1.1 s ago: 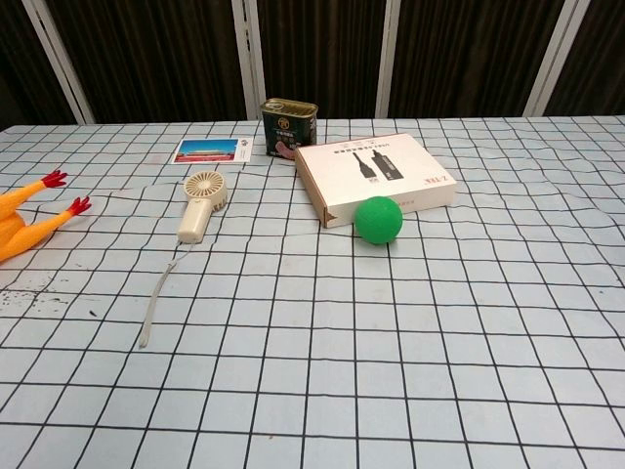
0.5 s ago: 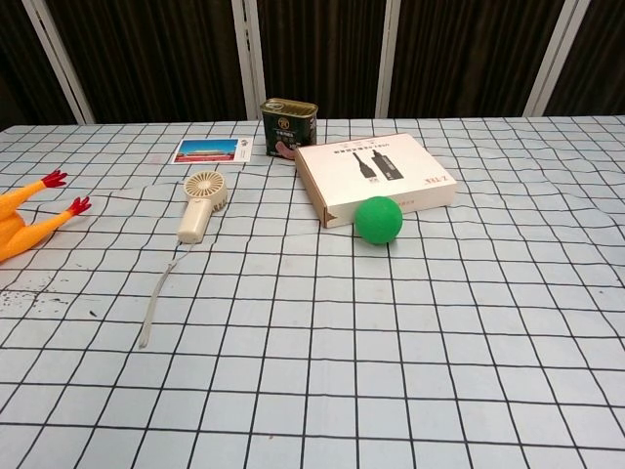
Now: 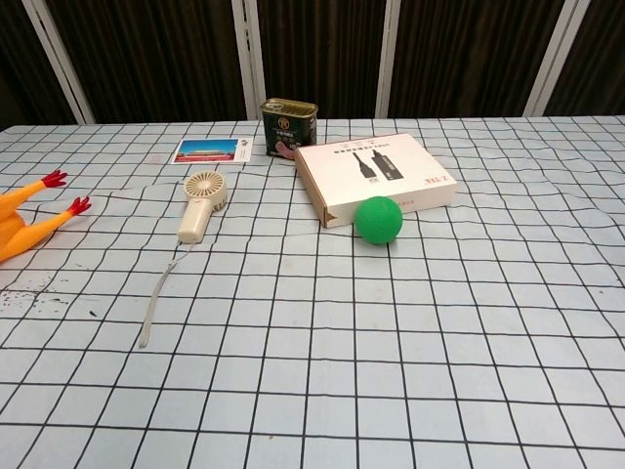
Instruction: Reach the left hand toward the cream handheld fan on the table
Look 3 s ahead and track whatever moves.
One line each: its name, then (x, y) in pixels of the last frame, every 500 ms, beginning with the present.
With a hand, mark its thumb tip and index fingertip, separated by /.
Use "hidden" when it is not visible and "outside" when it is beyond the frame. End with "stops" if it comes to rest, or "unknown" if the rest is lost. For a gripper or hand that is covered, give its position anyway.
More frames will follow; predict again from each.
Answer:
left robot hand: outside (78, 211)/(120, 164) (140, 232)/(174, 189) (163, 238)/(194, 196) (166, 242)/(196, 198) stops

